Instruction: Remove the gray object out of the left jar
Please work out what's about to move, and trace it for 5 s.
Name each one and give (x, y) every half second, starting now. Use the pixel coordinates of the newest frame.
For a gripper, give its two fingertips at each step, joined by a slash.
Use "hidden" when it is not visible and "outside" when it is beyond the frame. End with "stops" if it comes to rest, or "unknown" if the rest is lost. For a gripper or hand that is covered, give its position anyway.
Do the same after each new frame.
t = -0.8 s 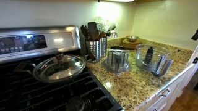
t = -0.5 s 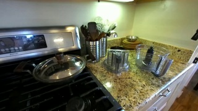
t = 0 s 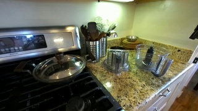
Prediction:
gray food processor blade: (149, 56) (149, 56) (149, 56) (149, 56) (149, 56) (149, 56) (149, 56) (149, 56) (149, 56) (150, 53) (151, 49)
gripper: (192, 39)/(196, 38) (179, 35)/(180, 37) (164, 36)/(162, 38) (160, 36)/(157, 39) (158, 40)/(155, 43) (155, 45)/(152, 48) (153, 48)/(150, 51) (152, 50)/(149, 53) (151, 51)/(150, 53) (151, 49)/(150, 51) (153, 43)/(151, 44)

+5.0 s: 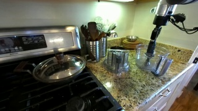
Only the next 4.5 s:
gray food processor blade: (151, 49) (151, 41) (151, 34) (149, 39) (147, 45) (146, 53) (143, 62) (141, 68) (140, 70) (139, 69)
gripper: (153, 43)/(151, 44) (153, 34)/(152, 35) (153, 27)/(152, 28) (149, 27)/(149, 28) (149, 35)/(149, 37) (147, 44)/(147, 47) (145, 53)/(144, 56) (143, 59)/(142, 63) (142, 61)/(141, 64) (141, 58)/(140, 63)

